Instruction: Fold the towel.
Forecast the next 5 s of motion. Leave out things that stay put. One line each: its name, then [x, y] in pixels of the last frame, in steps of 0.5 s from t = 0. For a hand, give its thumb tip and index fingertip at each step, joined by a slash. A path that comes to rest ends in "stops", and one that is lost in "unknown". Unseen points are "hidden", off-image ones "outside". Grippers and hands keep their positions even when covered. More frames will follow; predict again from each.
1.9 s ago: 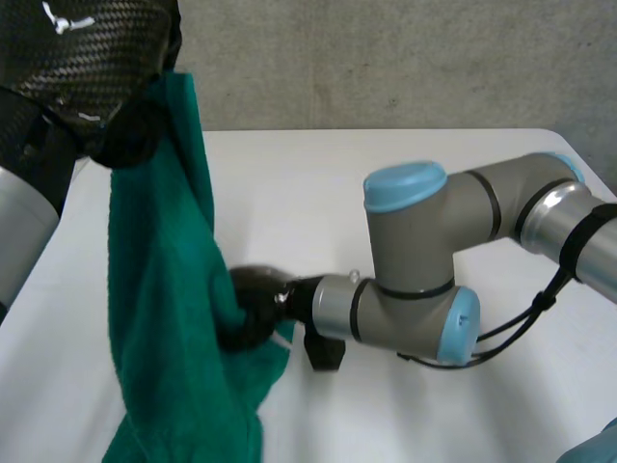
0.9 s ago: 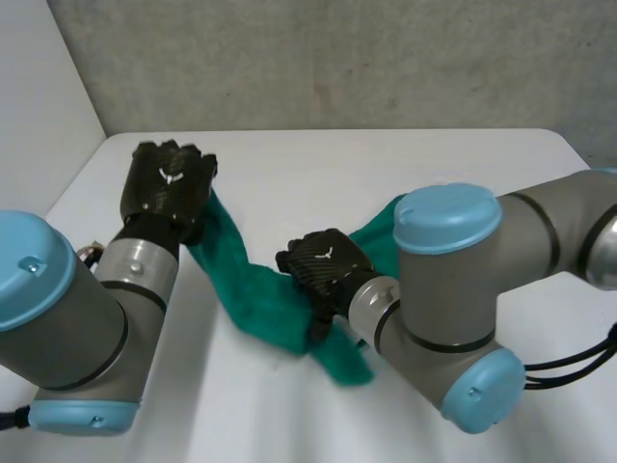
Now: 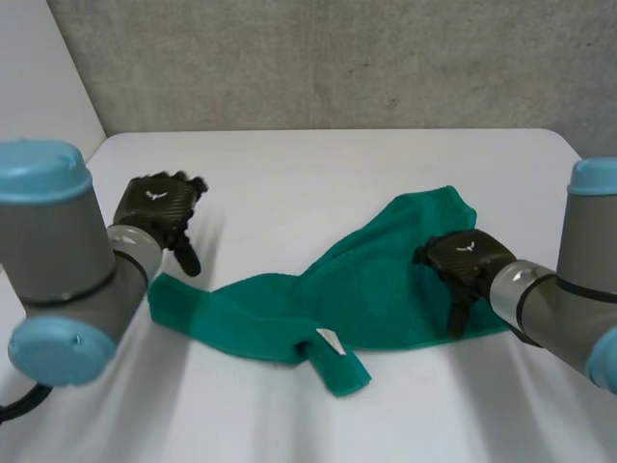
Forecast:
green towel: [342, 292] [342, 292] [345, 286] [339, 245] [329, 225] [368, 268] [357, 110] [348, 208] [341, 248] [334, 257] [335, 254]
left robot hand: [193, 269]/[202, 185] [175, 303]/[185, 260] [165, 259]/[176, 234] [188, 145]/[199, 120] [216, 90]/[222, 62] [210, 237]/[221, 213] outside [188, 281]/[203, 251] [191, 237]/[220, 154] [214, 308]/[233, 223] [211, 329]/[221, 265]
right robot hand: [455, 333]/[417, 258] [460, 341]/[424, 266] [474, 340]/[440, 265] [433, 338]/[405, 262] [419, 277]/[408, 238] [505, 281]/[473, 248] outside [451, 283]/[425, 250] [452, 283]/[425, 248] [458, 264]/[432, 227] [467, 256]/[440, 217]

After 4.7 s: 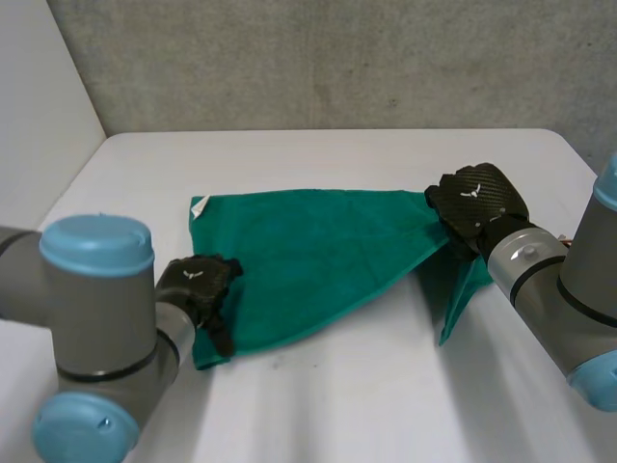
green towel: [332, 260] [338, 250] [340, 215] [327, 80] [327, 157] [330, 234] [331, 239] [333, 268] [340, 293] [343, 282] [346, 270]
left robot hand: [226, 349]/[237, 269] [201, 315]/[211, 262] [181, 288]/[190, 256] outside outside [161, 255]/[170, 222] [153, 276]/[164, 242] [140, 335]/[161, 300] [127, 360]/[156, 316] [144, 304]/[167, 255] [162, 248]/[178, 194]
right robot hand: [461, 255]/[436, 217] [471, 257]/[443, 218] [479, 259]/[448, 218] outside outside [471, 288]/[459, 262] [504, 288]/[497, 265] [543, 317]/[518, 289] [567, 346]/[529, 305] [545, 306]/[513, 253] [522, 266]/[497, 202]

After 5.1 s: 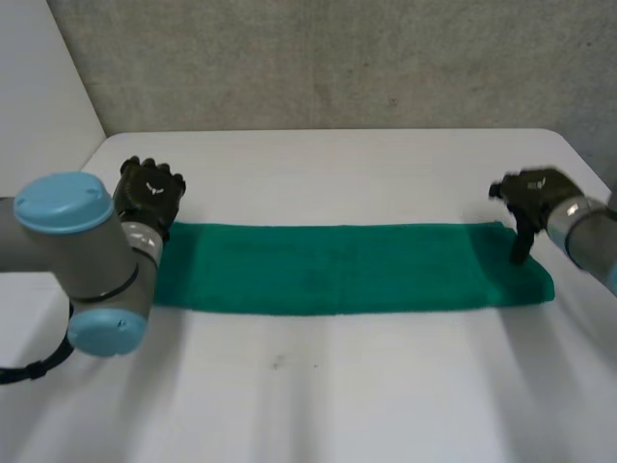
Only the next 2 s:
green towel: [347, 268] [367, 272] [388, 277] [372, 280] [360, 282]
left robot hand: [166, 236]/[180, 181] [161, 255]/[179, 188] [157, 274]/[177, 194] [176, 280]/[198, 200] [191, 286]/[214, 205]
right robot hand: [518, 258]/[494, 192] [478, 241]/[447, 184] [439, 224]/[400, 176] [456, 274]/[428, 234] [470, 314]/[450, 280]

